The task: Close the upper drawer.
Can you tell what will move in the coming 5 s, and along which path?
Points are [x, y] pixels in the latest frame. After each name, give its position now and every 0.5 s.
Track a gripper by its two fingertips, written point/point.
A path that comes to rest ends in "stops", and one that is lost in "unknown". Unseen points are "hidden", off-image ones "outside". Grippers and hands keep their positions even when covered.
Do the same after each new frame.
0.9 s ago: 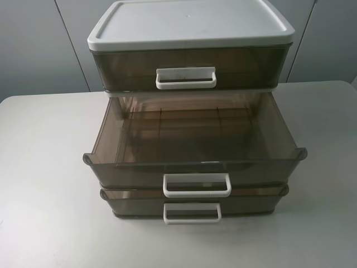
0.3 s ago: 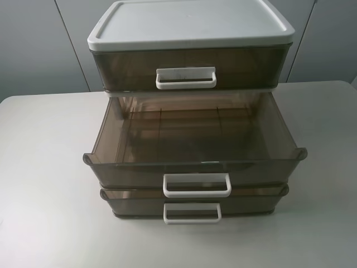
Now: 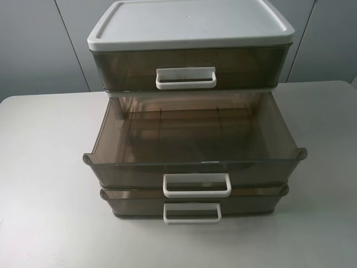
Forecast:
translucent brown drawer with white handle: [194, 142] [194, 142] [194, 142] [194, 142] [194, 142] [194, 142] [195, 140] [195, 137] [192, 126] [190, 115] [190, 110]
black robot gripper: outside outside outside outside [213, 137]/[223, 130] [184, 241]/[189, 153] [188, 237]/[189, 161] [190, 229]/[189, 163] [184, 204]/[185, 139] [178, 181]/[180, 117] [170, 168]/[176, 107]

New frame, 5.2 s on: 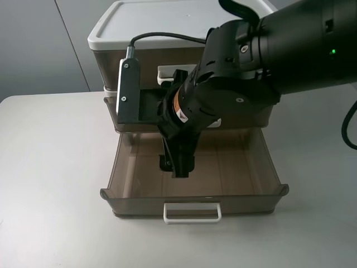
black robot gripper: [166, 164]/[174, 103] [157, 160]/[176, 103] [145, 169]/[170, 112] [169, 178]/[190, 122] [163, 159]/[187, 109] [156, 153]/[181, 106] outside outside outside outside outside

